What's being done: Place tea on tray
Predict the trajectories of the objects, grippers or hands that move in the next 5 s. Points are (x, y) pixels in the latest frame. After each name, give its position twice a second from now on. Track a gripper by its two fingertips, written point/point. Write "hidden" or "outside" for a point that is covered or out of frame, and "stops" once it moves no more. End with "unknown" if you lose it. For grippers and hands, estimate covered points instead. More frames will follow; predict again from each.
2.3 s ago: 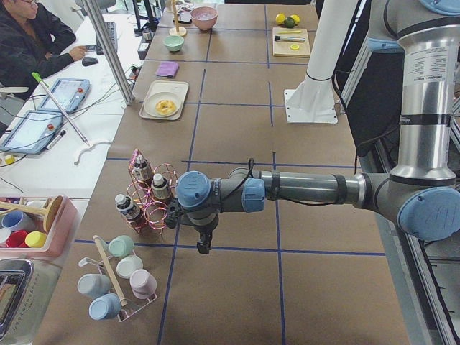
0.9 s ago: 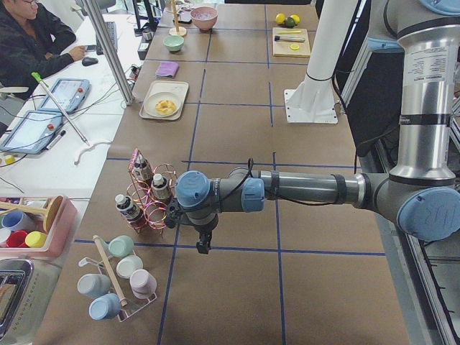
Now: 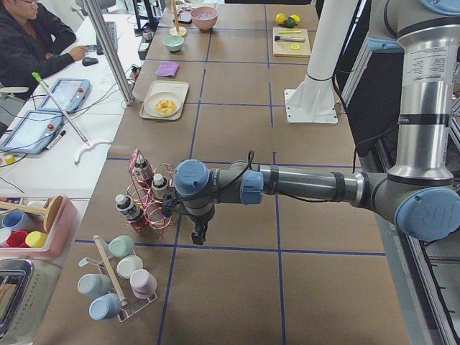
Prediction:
tea bottle with white cap: (162, 192) (162, 192) (162, 192) (162, 192) (162, 192) (162, 192) (162, 192) (161, 190) (158, 188) (164, 172) (169, 157)
robot's left gripper: (203, 239)/(209, 214) (183, 217)/(192, 193) (169, 203)/(176, 179) (162, 189)/(168, 167) (160, 183)/(166, 163) (155, 188)/(160, 170) (154, 185)/(158, 173) (154, 180)/(157, 173) (150, 177)/(152, 170) (140, 171)/(143, 164) (149, 147)/(152, 140)

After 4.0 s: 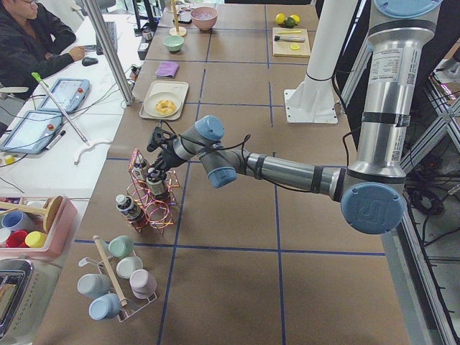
tea bottle with white cap: (158, 188) (164, 172) (169, 157) (176, 142) (192, 121) (207, 101) (214, 91) (214, 88) (216, 87) (219, 88) (220, 89)
robot's left gripper: (150, 177)/(152, 170) (140, 171)/(143, 164) (149, 147)/(152, 140) (162, 121)/(164, 115) (182, 96)/(183, 90) (203, 81)/(204, 76) (208, 75)/(209, 70) (208, 72)/(209, 68) (208, 73)/(209, 69) (212, 74)/(213, 70) (213, 76)/(214, 72)

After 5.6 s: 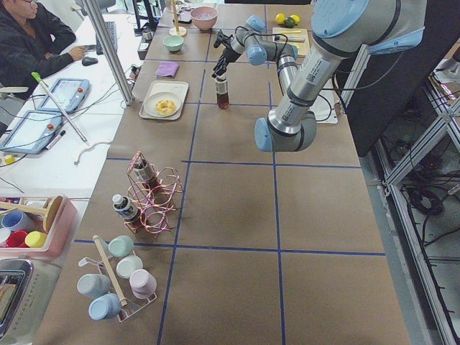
robot's left gripper: (213, 77)/(214, 72) (214, 78)/(216, 67) (216, 77)/(219, 65) (208, 98)/(210, 87) (201, 130)/(206, 118) (207, 150)/(213, 137) (210, 155)/(216, 141) stops
robot's right gripper: outside outside outside outside (203, 4)/outside (205, 27)/(207, 23) (214, 53)/(216, 46) (214, 69)/(217, 60) (219, 75)/(220, 67) (218, 78)/(219, 72) (219, 78)/(220, 72)

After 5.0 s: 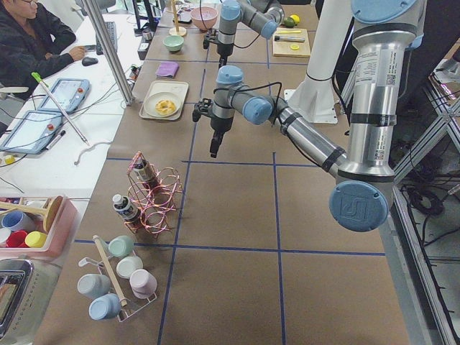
tea bottle with white cap: hidden hidden hidden (175, 68) (172, 69) (169, 71) stops
robot's left gripper: (213, 157)/(219, 142) (213, 157)/(219, 142) (213, 157)/(219, 142) (212, 155)/(218, 140) (212, 151)/(217, 137) (212, 149)/(217, 134) (211, 149)/(217, 134) (211, 149)/(217, 134) (211, 149)/(217, 134) (211, 150)/(217, 135) (210, 170)/(216, 152)
robot's right gripper: (219, 78)/(220, 72) (220, 72)/(221, 68) (202, 59)/(203, 55) (177, 53)/(178, 49) (166, 53)/(168, 50) (164, 55)/(166, 52) (165, 57)/(167, 53) (166, 58)/(167, 54) (164, 59)/(168, 51) (167, 47)/(171, 40) (193, 25)/(194, 18)

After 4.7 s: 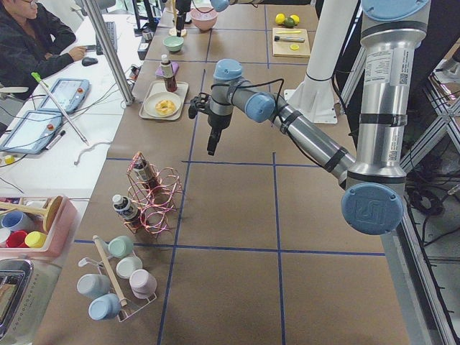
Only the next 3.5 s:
robot's left gripper: (211, 154)/(217, 138) (209, 190)/(215, 170) (206, 229)/(211, 204) (217, 248)/(221, 221) (214, 248)/(218, 222) stops
robot's right gripper: (176, 37)/(179, 30) (203, 20)/(203, 13) (216, 4)/outside outside outside stops

